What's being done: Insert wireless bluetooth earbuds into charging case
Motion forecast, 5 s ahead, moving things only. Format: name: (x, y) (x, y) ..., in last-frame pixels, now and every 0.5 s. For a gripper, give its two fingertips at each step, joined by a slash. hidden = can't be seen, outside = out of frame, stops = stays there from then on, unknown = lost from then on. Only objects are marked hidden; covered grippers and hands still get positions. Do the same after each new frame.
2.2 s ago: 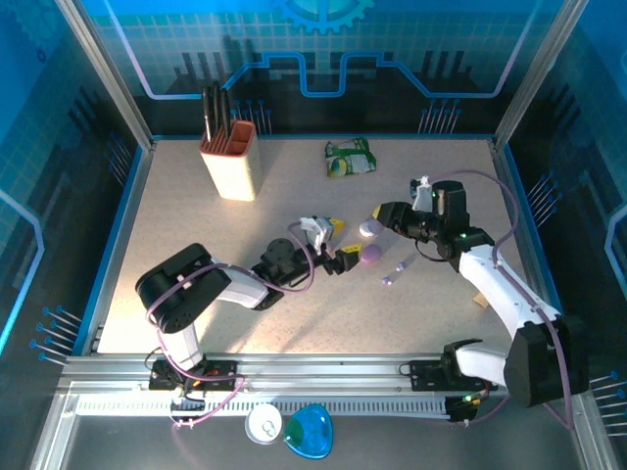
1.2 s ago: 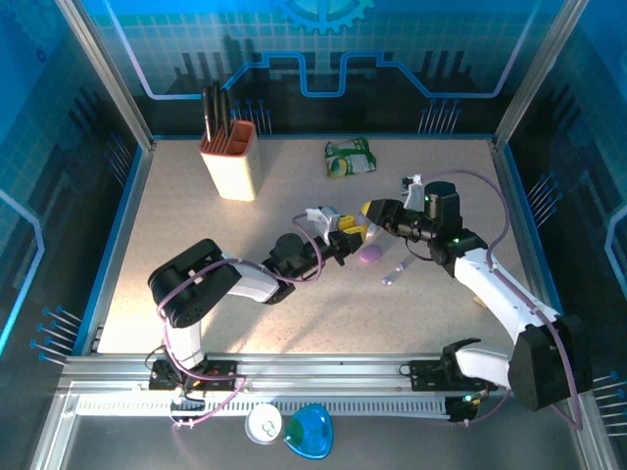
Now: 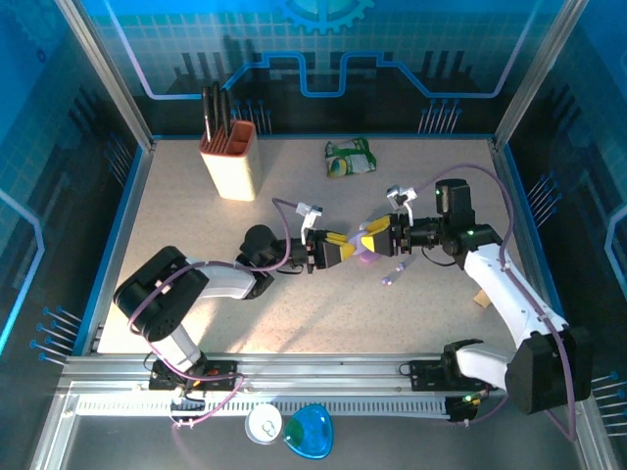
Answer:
lavender earbud charging case: (359, 242) (358, 236) (355, 227) (350, 226) (348, 226) (347, 227) (347, 227) (347, 227) (340, 231) (333, 234) (332, 233)
robot's left gripper: (354, 242)/(354, 246) (354, 235)/(354, 242) (346, 216)/(353, 238) (344, 218)/(353, 243) (347, 218)/(354, 238) (349, 219)/(355, 235) (349, 220)/(355, 237) (350, 222)/(354, 235) (340, 224)/(344, 235) (337, 233)/(340, 244) (336, 233)/(338, 244)
robot's right gripper: (362, 238)/(366, 231) (362, 231)/(364, 229) (363, 225)/(366, 228) (357, 222)/(358, 225) (356, 223)/(356, 227) (355, 225)/(356, 229) (355, 224)/(355, 228) (354, 223)/(355, 229) (357, 219)/(370, 218) (344, 237)/(363, 219) (345, 228)/(365, 212)

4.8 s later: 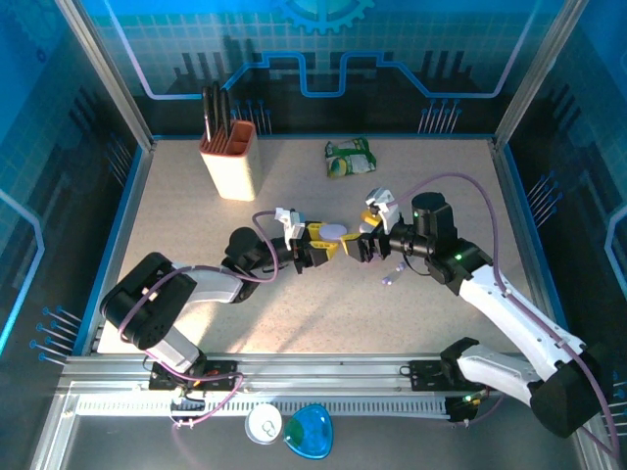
robot's right gripper: (344, 233)/(363, 216) (349, 215)/(370, 203) (388, 216)/(410, 216) (380, 270)/(402, 274) (375, 276)/(396, 280) (366, 282)/(387, 286) (374, 272)/(387, 276) (374, 277)/(384, 281) (377, 279)/(381, 280) (386, 279)/(389, 280) (394, 273)/(398, 275)

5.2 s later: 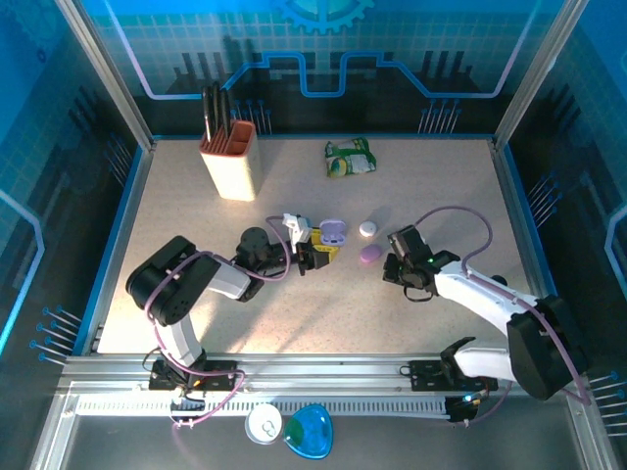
robot's right gripper: (393, 269)/(397, 271) (371, 245)/(375, 247) (343, 229)/(347, 230) (336, 230)/(340, 230) (334, 230)/(341, 231) (346, 230)/(361, 231) (404, 246)/(417, 254) (404, 258)/(410, 263) (401, 260)/(407, 265) stops

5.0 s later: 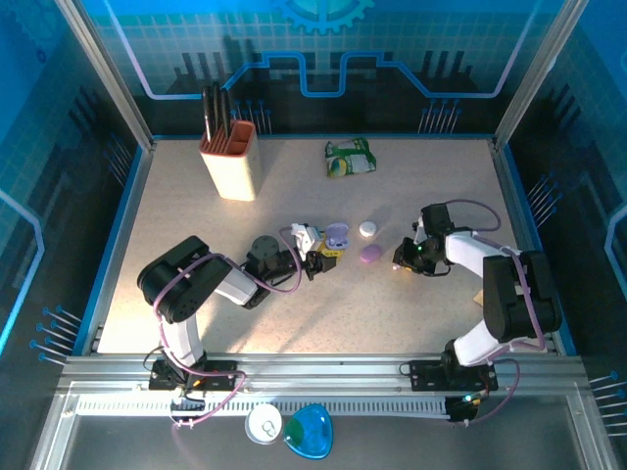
lavender wireless earbud: (397, 265) (396, 265) hidden hidden hidden hidden (330, 244) (328, 244) (327, 246) hidden hidden
robot's right gripper: (398, 262)/(404, 265) (397, 261)/(402, 263) (368, 237)/(374, 236) (345, 237)/(351, 234) (342, 241)/(347, 237) (341, 239)/(346, 236) (339, 238)/(344, 234) (336, 240)/(347, 232) (333, 217)/(346, 213) (338, 229)/(352, 222) (345, 227)/(358, 234)

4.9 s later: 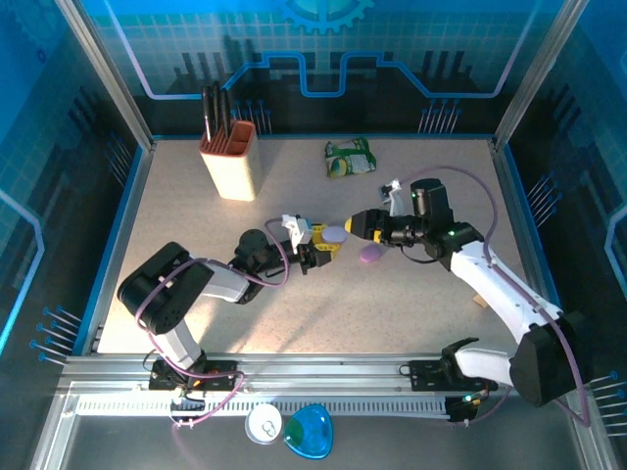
lavender earbud charging case: (334, 235) (346, 244) (358, 253) (370, 261) (372, 270) (374, 278) stops
robot's left gripper: (336, 232)/(340, 242) (341, 231)/(345, 242) (337, 227)/(346, 253) (330, 242)/(340, 275) (329, 257)/(336, 289) (304, 228)/(321, 257) (225, 221)/(260, 234) (207, 231)/(242, 237) (209, 217)/(242, 220) stops
robot's right gripper: (347, 224)/(361, 230) (337, 231)/(342, 238) (352, 228)/(355, 232) (372, 259)/(377, 263) (372, 271)/(383, 280) (386, 234)/(415, 242) (411, 221)/(446, 221) (412, 222)/(446, 221) stops

